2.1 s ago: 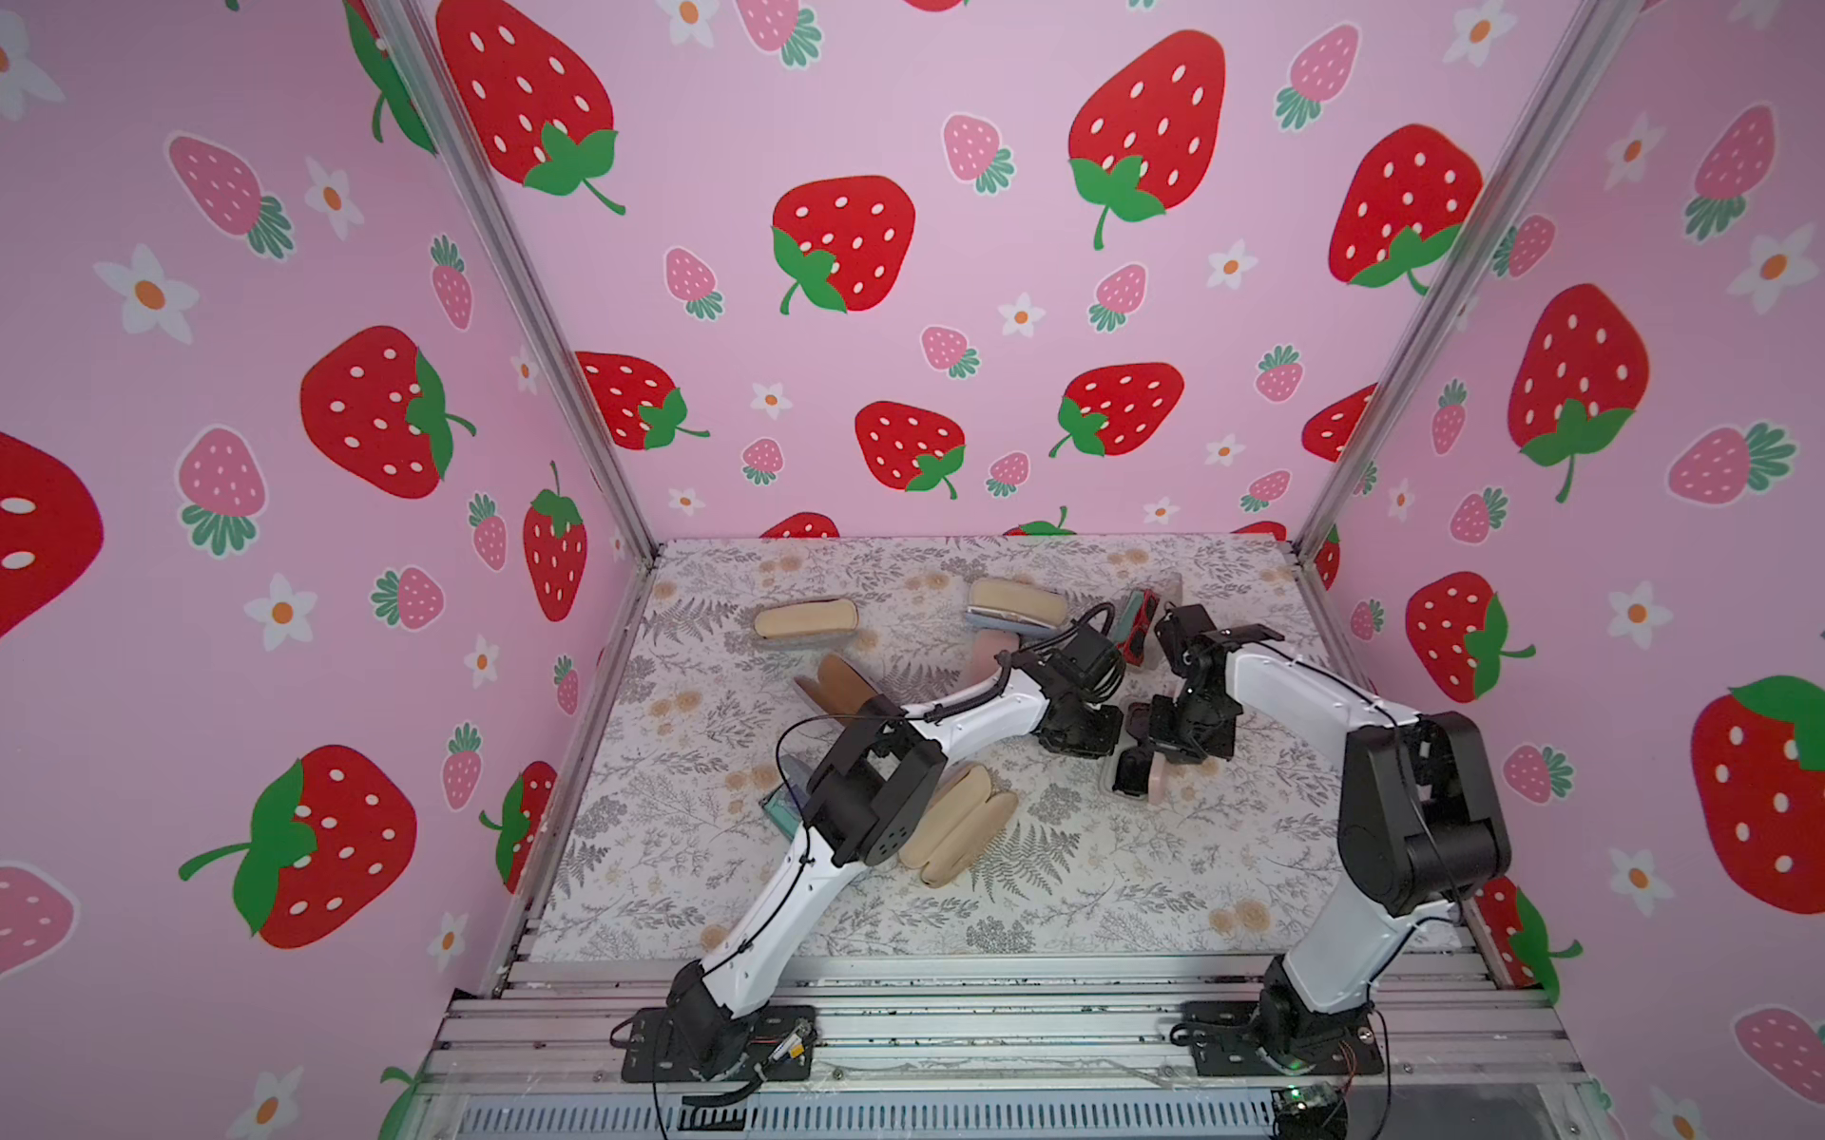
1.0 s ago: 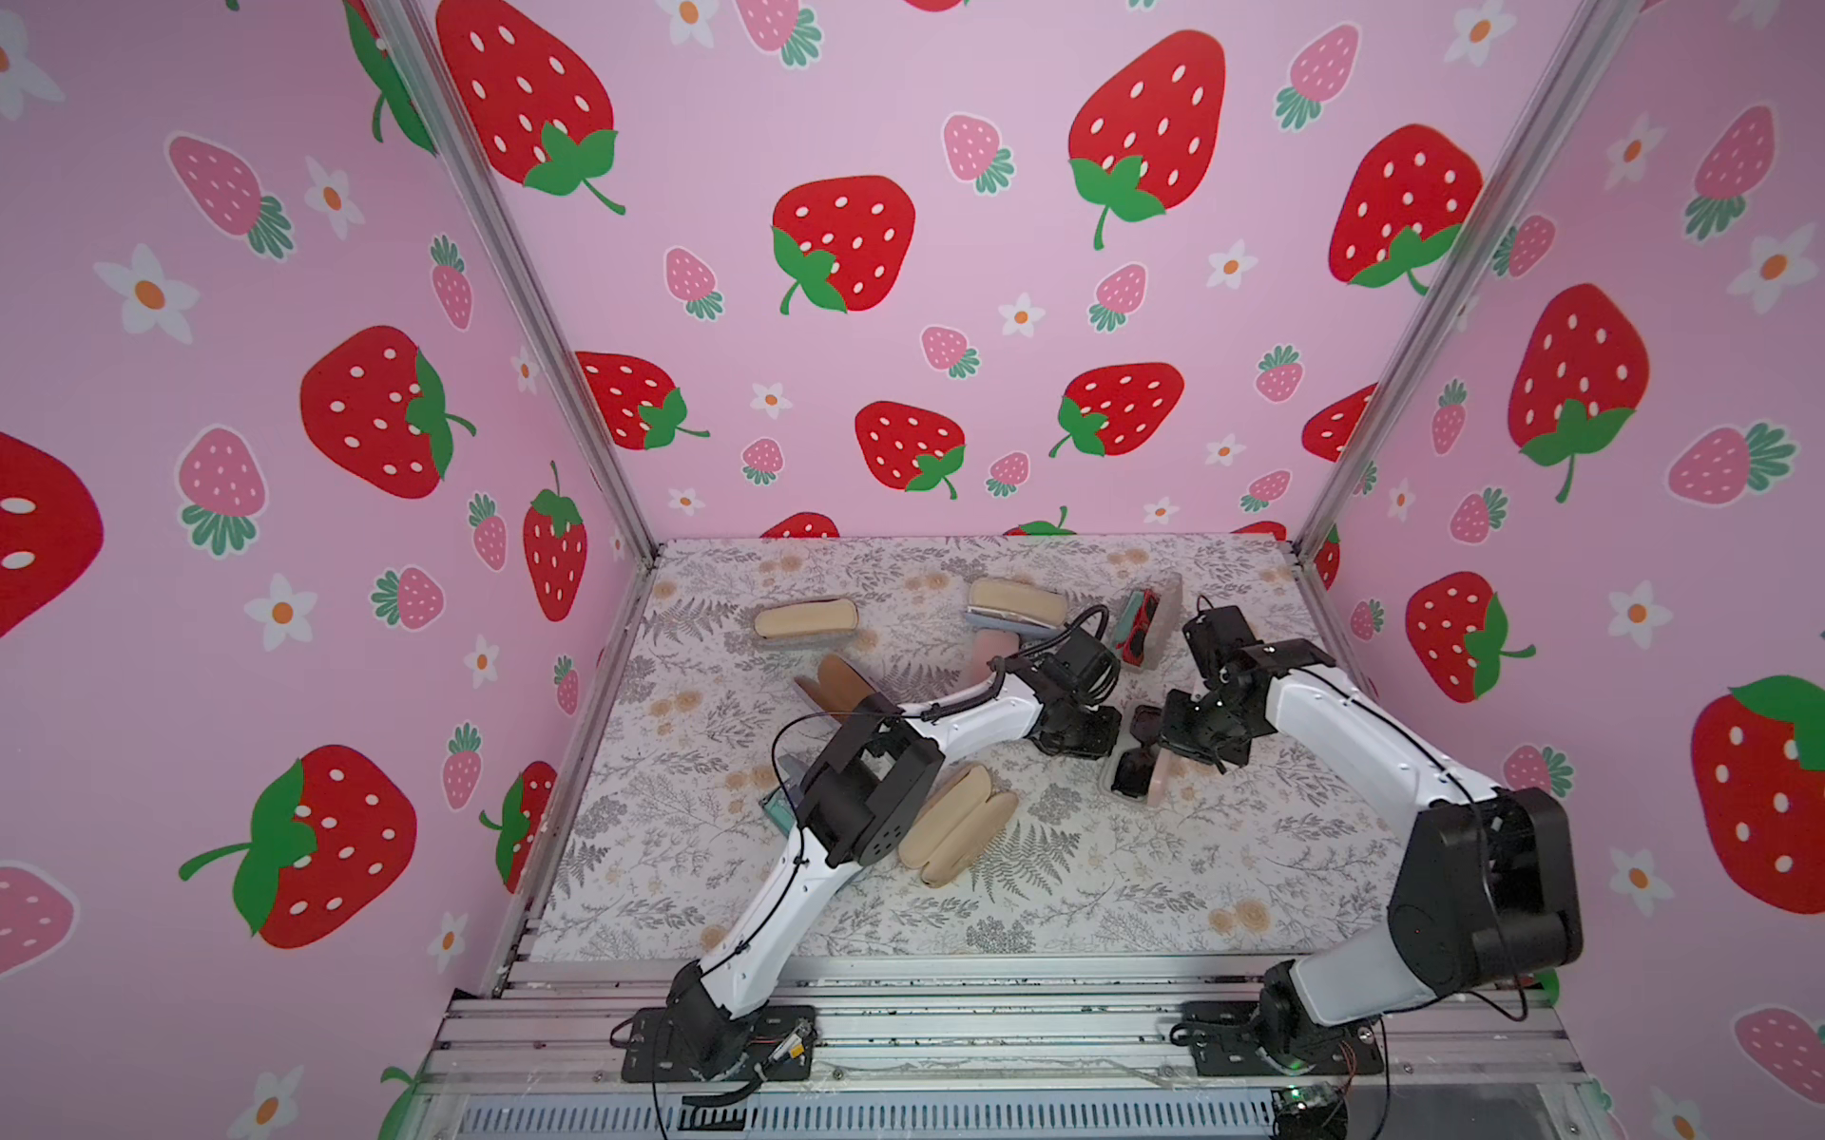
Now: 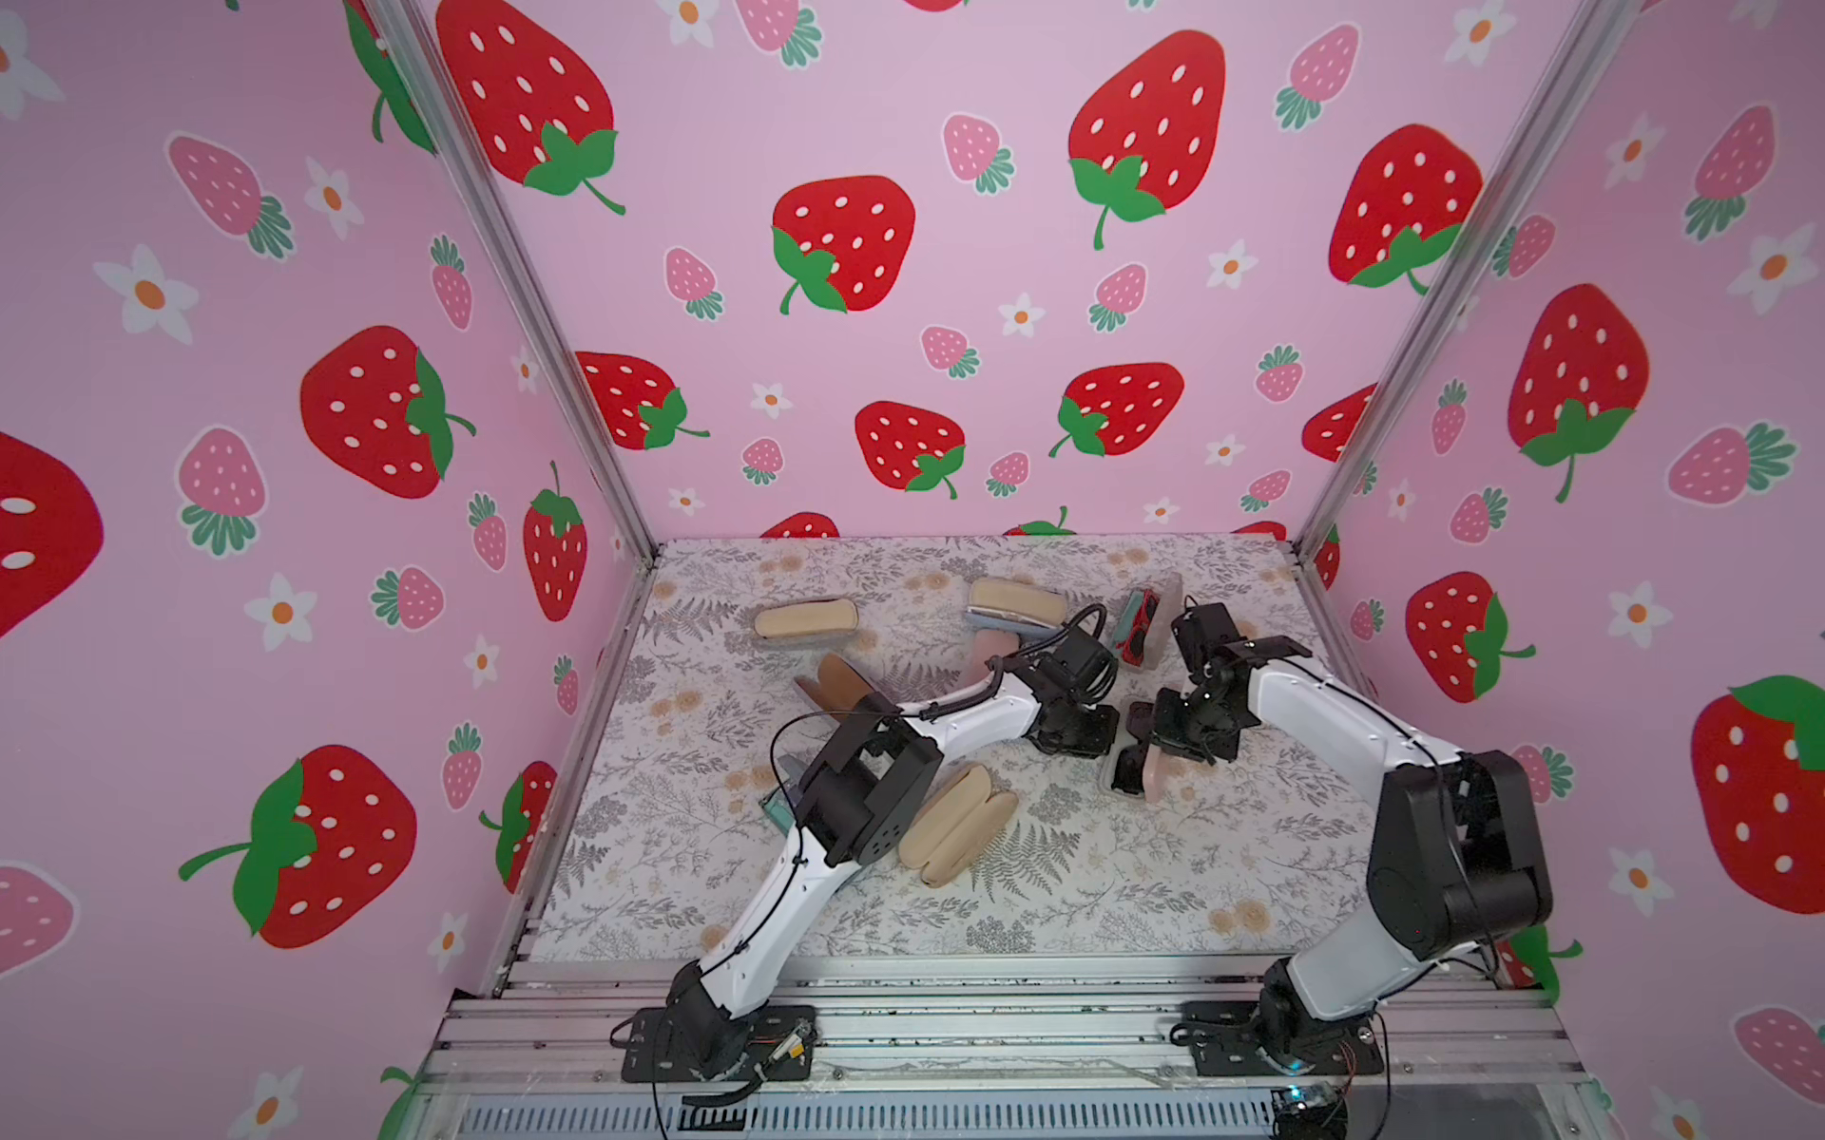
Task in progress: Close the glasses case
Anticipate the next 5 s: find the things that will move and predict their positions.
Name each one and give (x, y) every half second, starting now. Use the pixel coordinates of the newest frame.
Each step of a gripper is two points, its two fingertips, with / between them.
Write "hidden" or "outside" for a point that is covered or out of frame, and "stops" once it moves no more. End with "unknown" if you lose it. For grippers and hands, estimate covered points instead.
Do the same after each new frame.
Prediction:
pink glasses case: (1144, 750) (1139, 750) (1135, 750) (1135, 750) (1133, 748) (1117, 730) (1092, 706) stops
tan glasses case: (958, 824) (958, 824) (958, 824) (958, 824) (958, 824) (958, 824) (958, 824) (958, 824) (960, 824) (973, 819) (996, 806)
robot's left gripper: (1109, 752)/(1110, 752) (1108, 752)/(1109, 752) (1098, 756)/(1099, 756) (1040, 731)/(1099, 737) (947, 722)/(1013, 726) (883, 748)/(951, 748) (873, 767)/(940, 768) (896, 774)/(953, 780) (923, 792)/(961, 796) (950, 803)/(955, 804) (985, 773)/(990, 773)
robot's right gripper: (1140, 743)/(1143, 744) (1117, 738)/(1119, 738) (1115, 715)/(1145, 729) (1116, 737)/(1169, 764) (1103, 744)/(1154, 767) (1091, 727)/(1132, 741) (1071, 704)/(1112, 716) (1085, 695)/(1134, 709) (1097, 732)/(1147, 745) stops

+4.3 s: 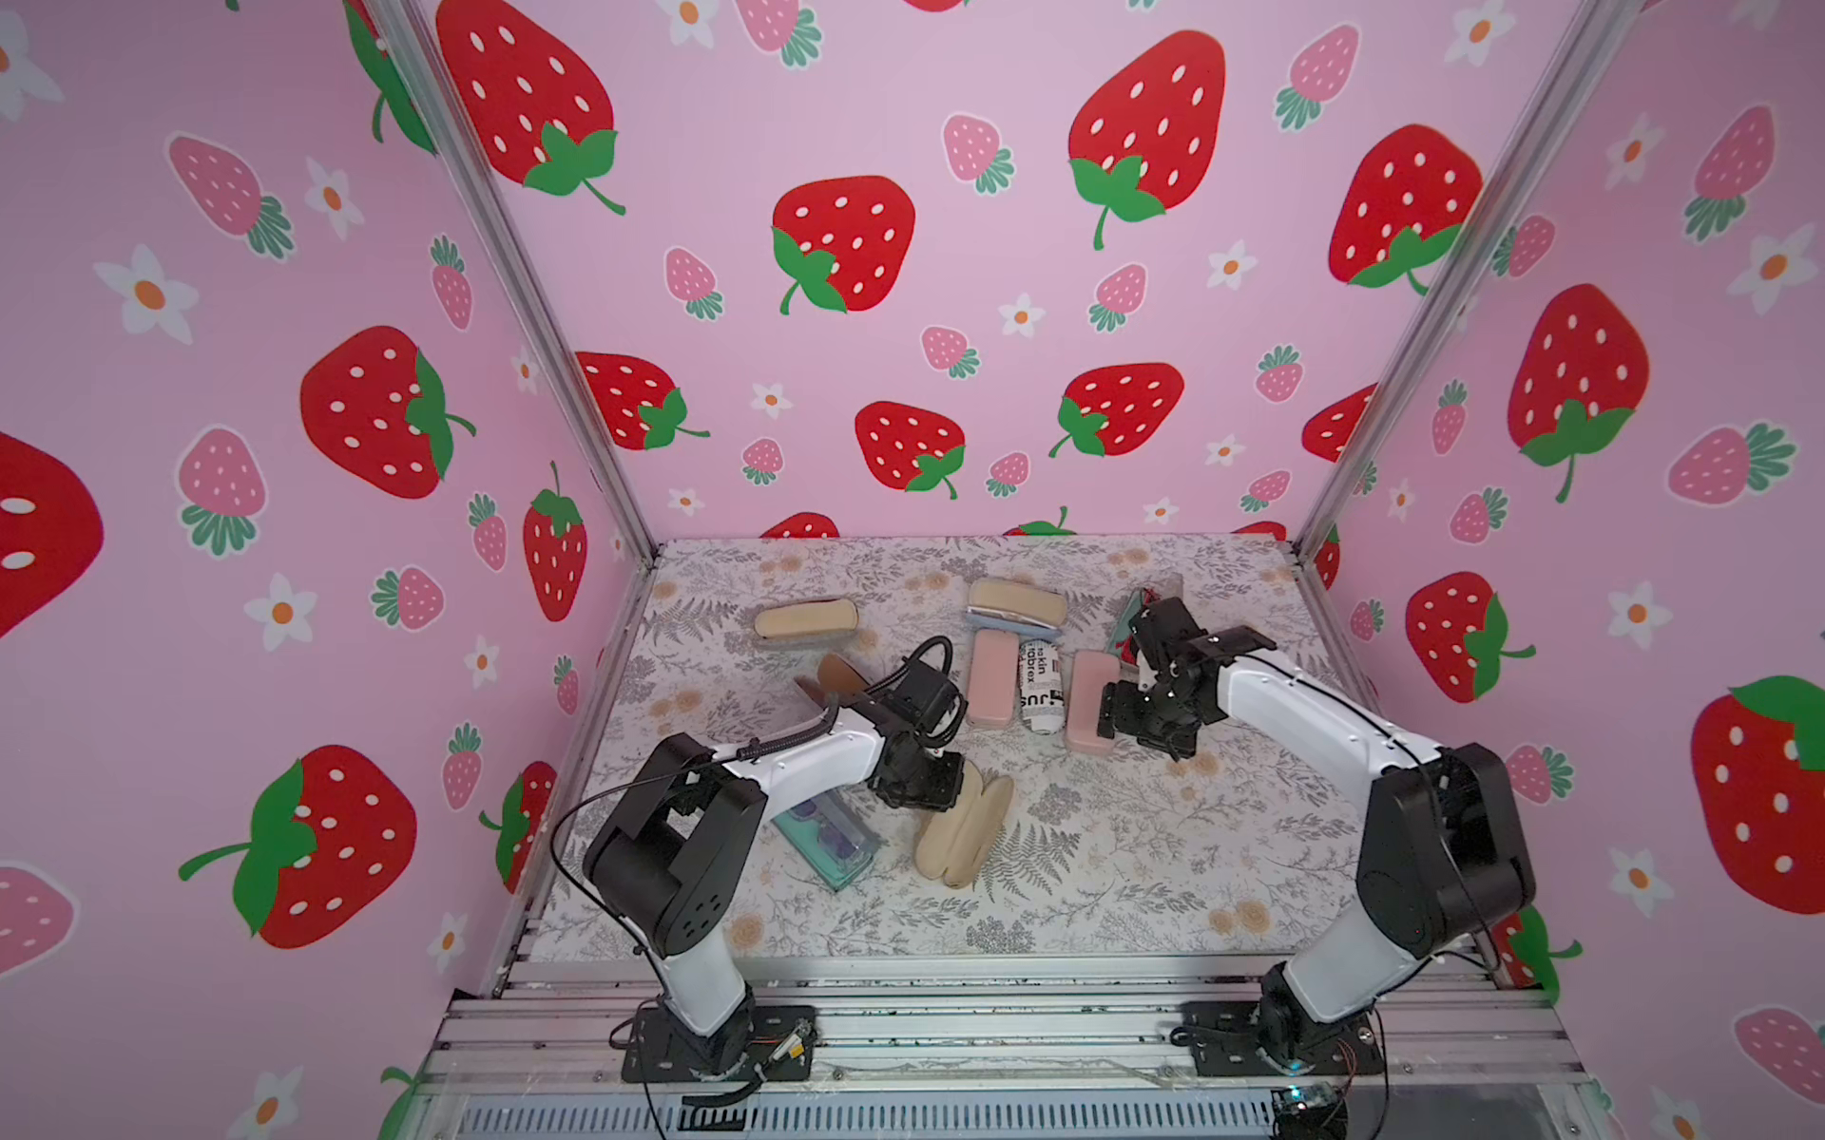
tan glasses case: (964, 824) (987, 811) (1009, 799) (1032, 787) stops
robot's left gripper: (943, 800)/(956, 802) (965, 789)/(971, 789) (996, 772)/(1002, 772) (993, 771)/(1015, 771) (992, 750)/(1018, 749) (973, 741)/(975, 741) (969, 773)/(970, 773) (1001, 781)/(1002, 781) stops
robot's right gripper: (1096, 733)/(1146, 747) (1097, 737)/(1147, 752) (1100, 737)/(1149, 752) (1098, 739)/(1147, 754) (1095, 734)/(1145, 751) (1096, 763)/(1096, 763) (1066, 785)/(1067, 786) (1059, 792)/(1061, 793) (1045, 788)/(1048, 788) (1036, 786)/(1039, 787) (1030, 783)/(1033, 784)

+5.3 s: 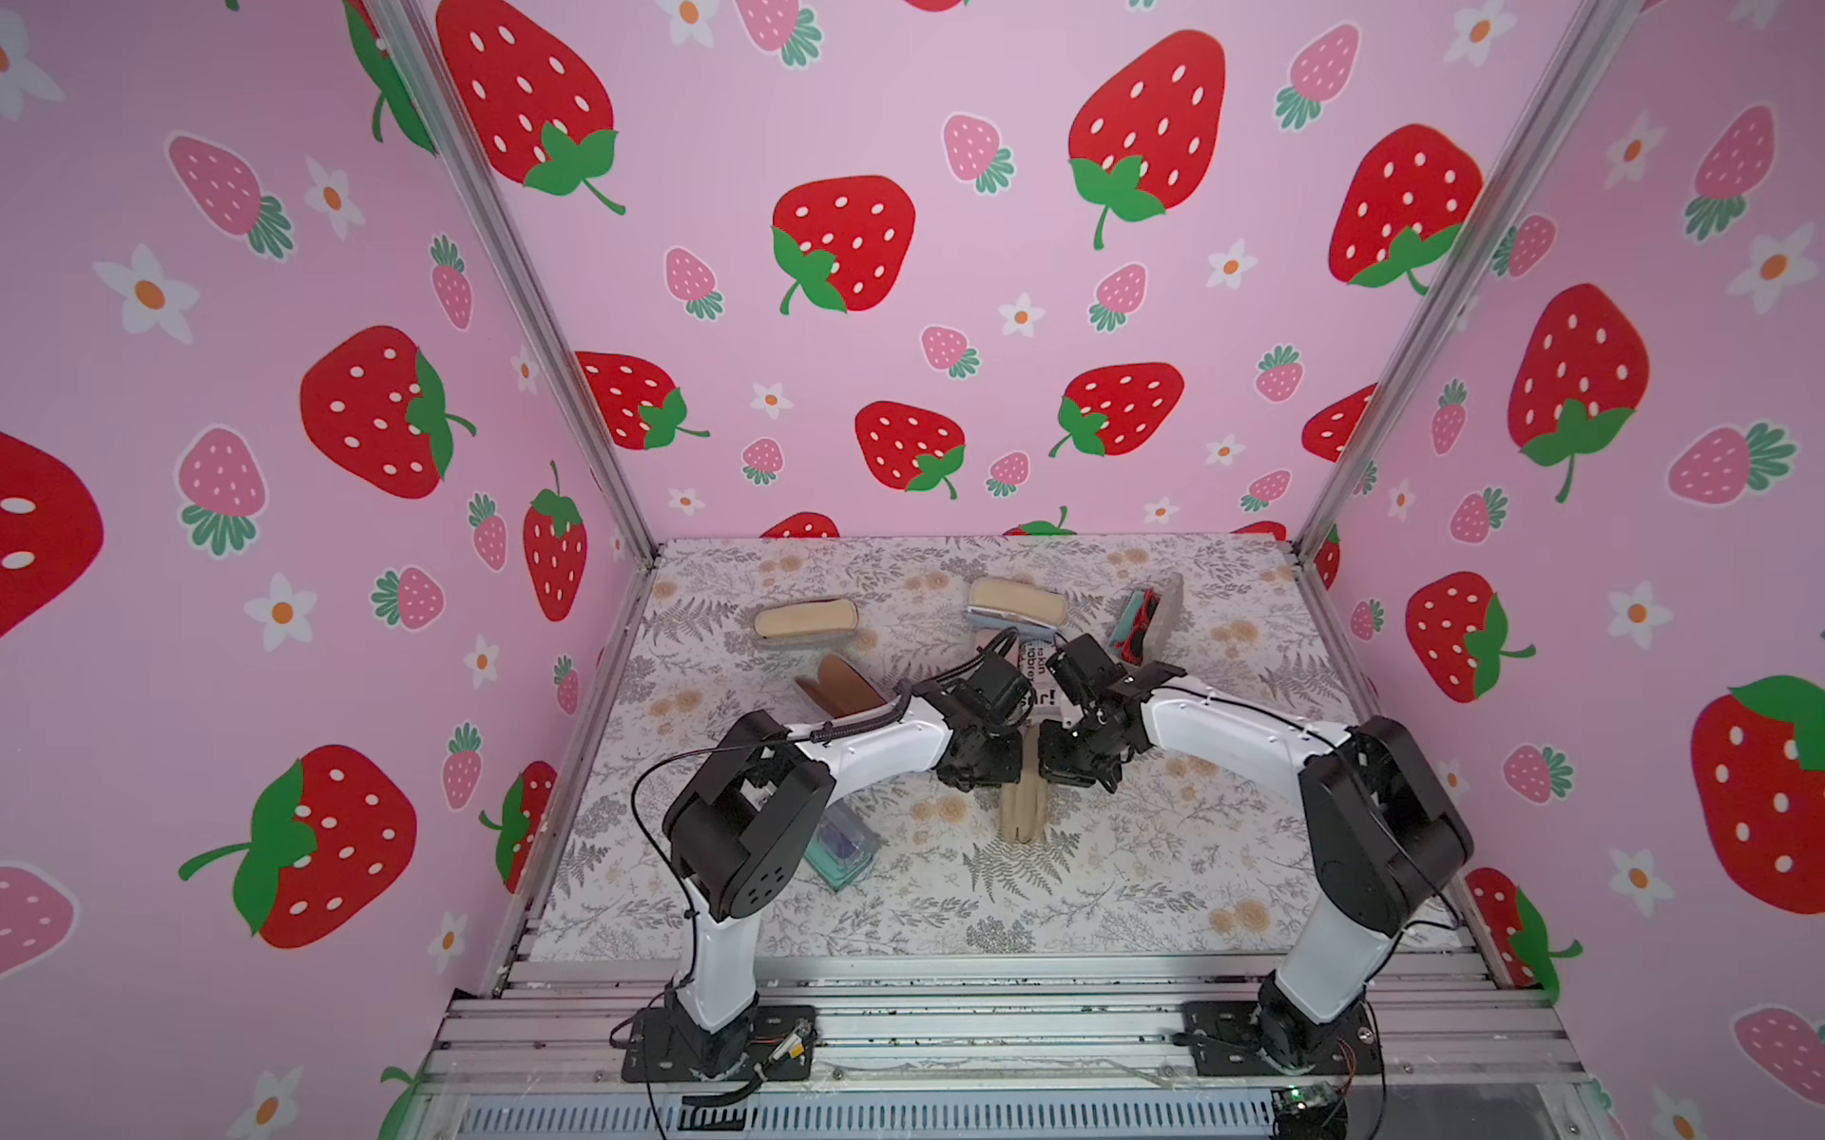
tan glasses case: (1021, 784) (1023, 784) (1028, 784) (1028, 784) (1027, 784) (1042, 778) (1168, 739) (1189, 739) (1179, 727) stops
robot's left gripper: (1003, 775)/(1004, 775) (1011, 773)/(1012, 773) (986, 764)/(987, 764) (963, 752)/(975, 751) (908, 750)/(944, 745) (891, 749)/(928, 743) (882, 751)/(926, 744) (847, 767)/(910, 755) (814, 796)/(879, 781) (804, 816)/(866, 799) (820, 815)/(860, 803)
robot's right gripper: (1022, 779)/(1025, 780) (1014, 774)/(1022, 776) (1014, 763)/(1044, 770) (999, 774)/(1039, 781) (996, 784)/(1030, 789) (1018, 782)/(1039, 784) (1149, 717)/(1170, 724) (1178, 734)/(1198, 742) (1168, 725)/(1187, 733) (1155, 718)/(1190, 734) (1159, 699)/(1195, 717)

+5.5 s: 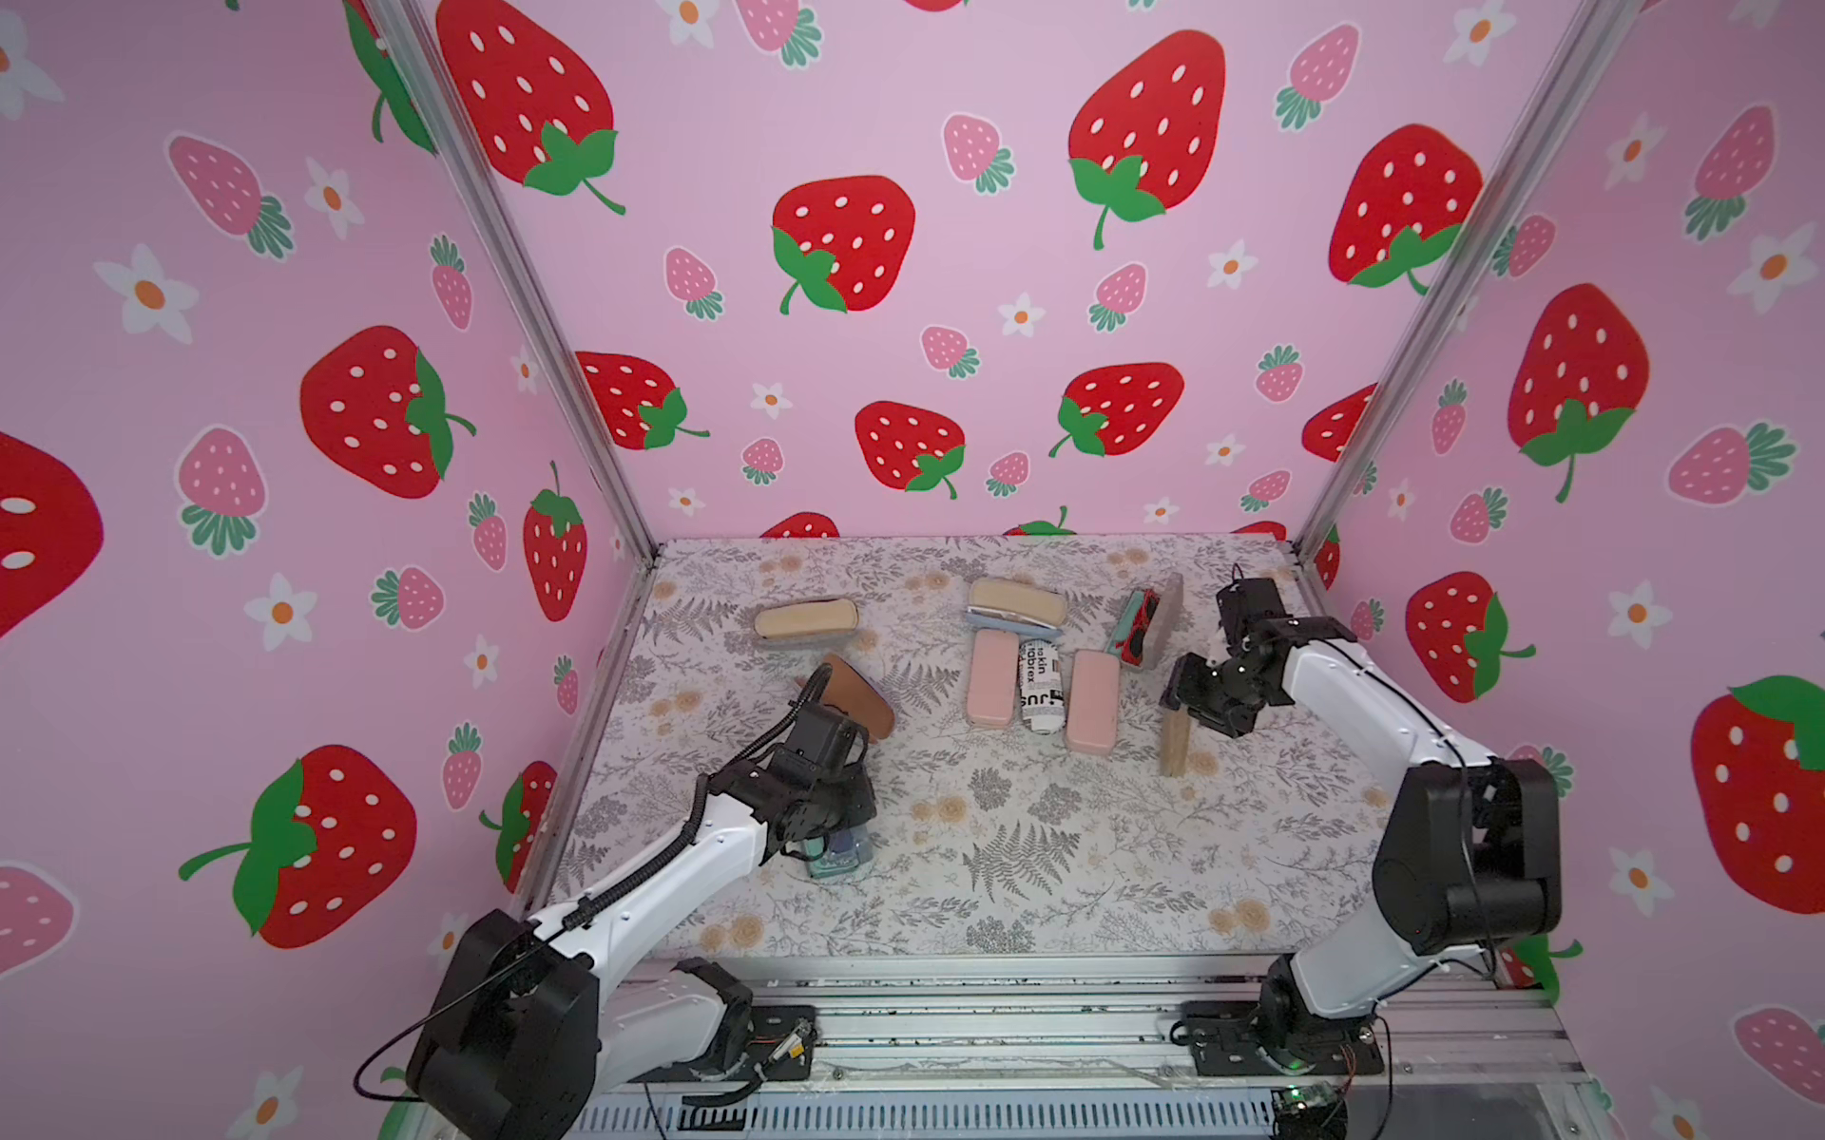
grey glasses case with teal lining: (821, 826) (844, 824) (853, 809) (853, 805) (853, 804) (856, 804) (865, 804) (906, 802) (966, 791) (995, 785) (1003, 788)
robot's left gripper: (848, 803)/(863, 798) (885, 805)/(898, 803) (904, 792)/(926, 788) (803, 783)/(850, 768) (796, 822)/(827, 811) (817, 821)/(828, 817) (824, 824)/(830, 822) (863, 833)/(870, 832) (936, 800)/(943, 799) (964, 800)/(970, 800) (958, 798)/(978, 797)
robot's right gripper: (1159, 702)/(1194, 720) (1158, 708)/(1192, 725) (1130, 718)/(1165, 733) (993, 747)/(1029, 748) (957, 759)/(992, 759) (957, 759)/(992, 760) (957, 759)/(992, 759) (962, 755)/(998, 755) (1018, 751)/(1056, 755) stops

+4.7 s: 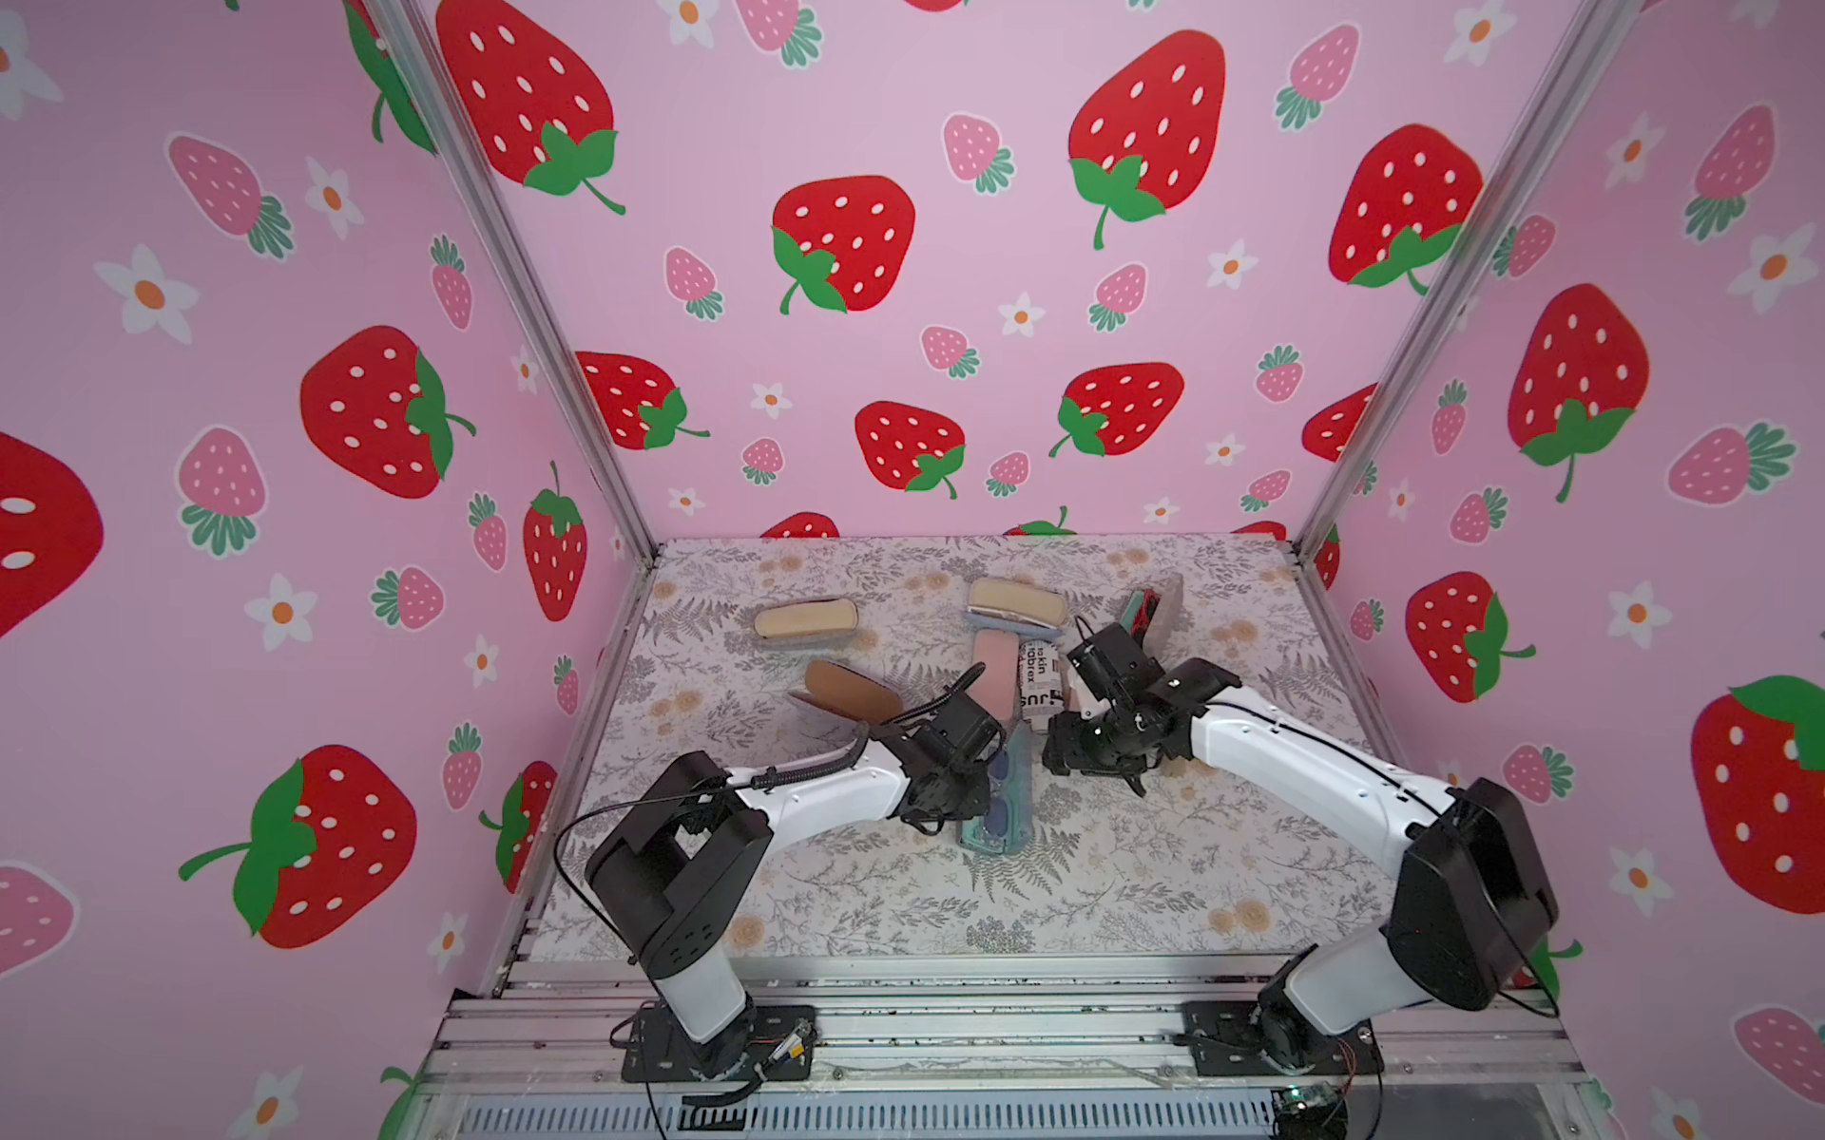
robot's left gripper: (963, 800)/(970, 800) (955, 798)/(979, 796) (956, 783)/(980, 781) (939, 769)/(940, 768) (953, 792)/(954, 792) (974, 795)/(975, 795) (973, 795)/(974, 795) (970, 796)/(972, 796) (975, 794)/(976, 794) (936, 792)/(939, 792) (865, 760)/(912, 747)
robot's right gripper: (1028, 761)/(1066, 766) (1026, 761)/(1063, 766) (1026, 761)/(1063, 766) (1051, 779)/(1051, 779) (1040, 792)/(1040, 793) (1023, 799)/(1024, 799) (1005, 796)/(1006, 796) (998, 795)/(998, 795) (984, 794)/(984, 795) (981, 795)/(987, 796) (998, 775)/(1030, 778)

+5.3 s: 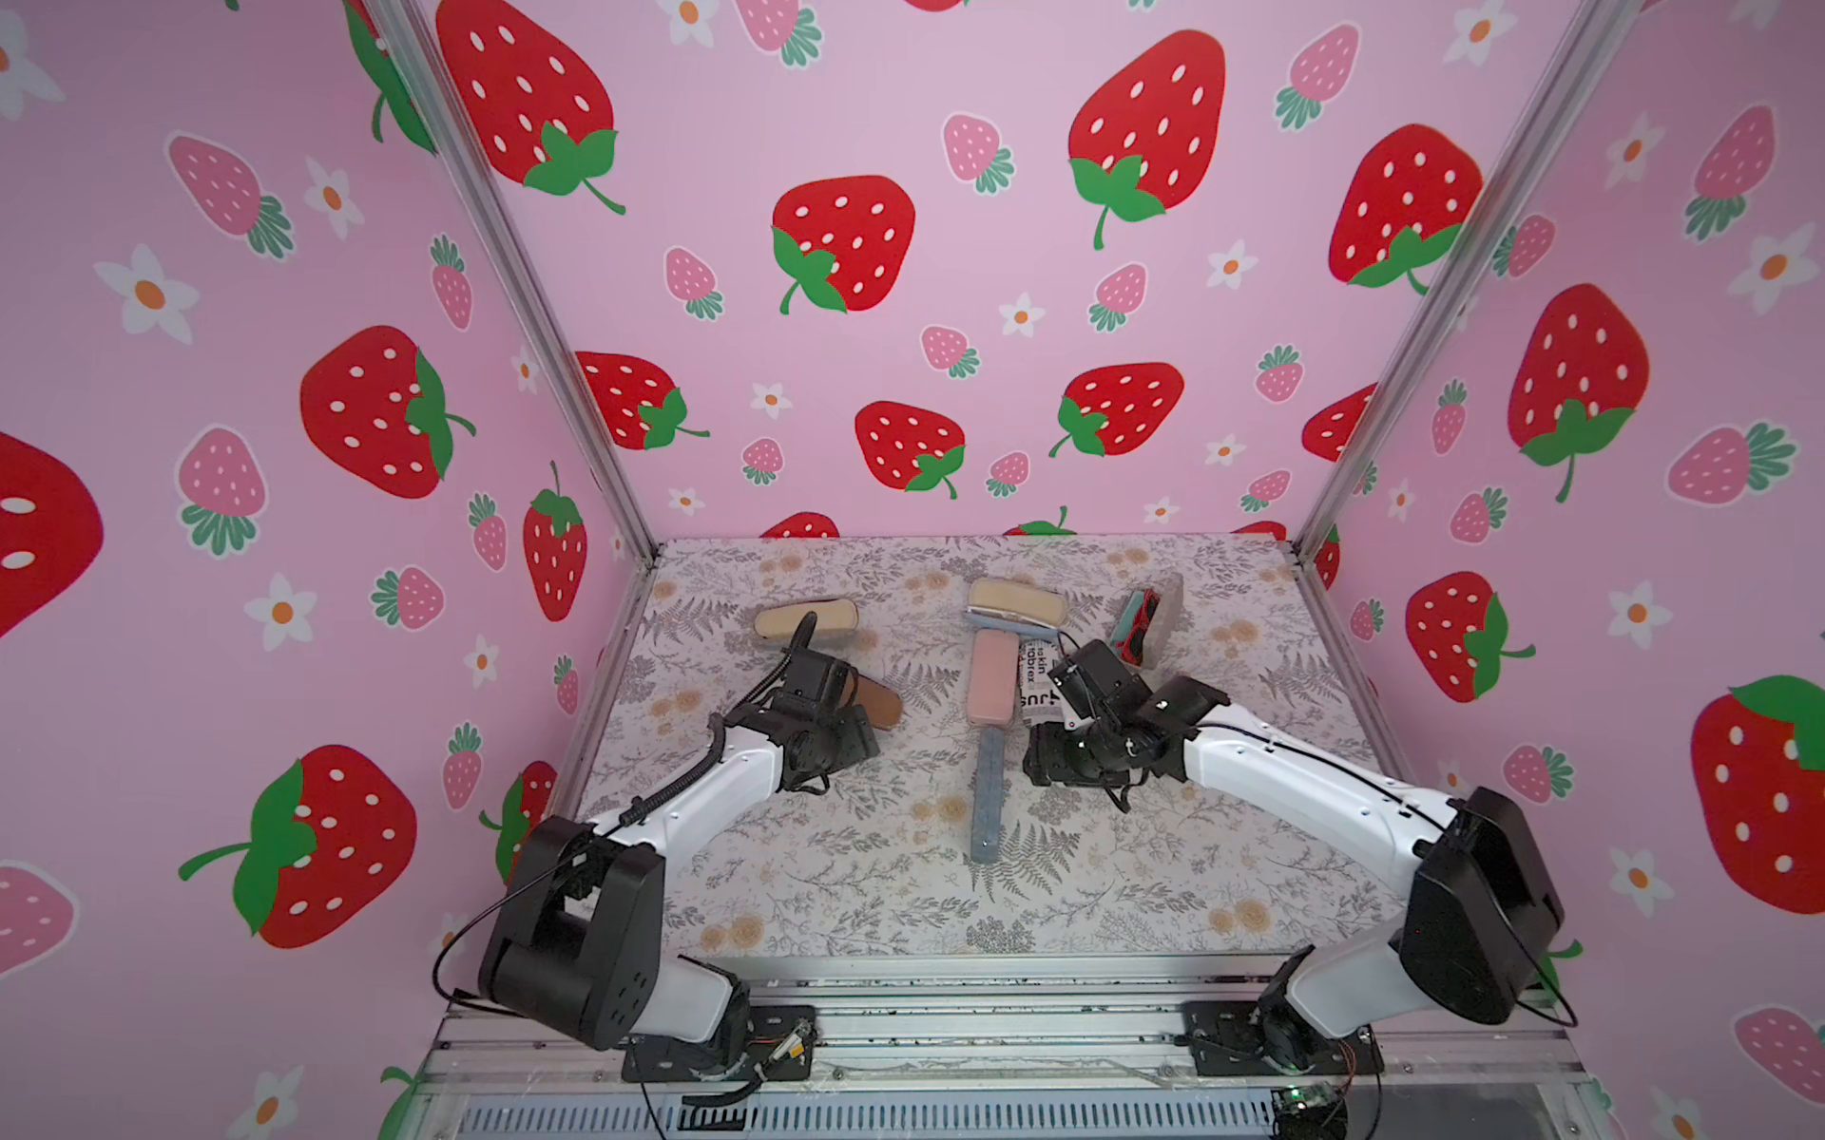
lavender glasses case with brown lining: (847, 698) (847, 693) (843, 689) (839, 685) (838, 682) (838, 681) (848, 684) (865, 695) (883, 736) (898, 773) (904, 795)
robot's left gripper: (812, 760)/(866, 738) (816, 753)/(867, 730) (822, 736)/(872, 711) (831, 734)/(877, 709) (828, 728)/(874, 703) (825, 728)/(867, 695) (835, 732)/(862, 708) (847, 716)/(852, 712) (858, 746)/(860, 745) (865, 798)/(867, 797) (876, 817)/(878, 816)
robot's right gripper: (1007, 770)/(1047, 774) (1018, 778)/(1058, 783) (1015, 783)/(1055, 788) (1014, 785)/(1054, 789) (1009, 786)/(1049, 791) (1006, 788)/(1046, 793) (1007, 790)/(1048, 794) (1005, 791)/(1046, 795) (967, 799)/(1015, 800) (959, 811)/(1003, 810) (987, 813)/(1009, 813)

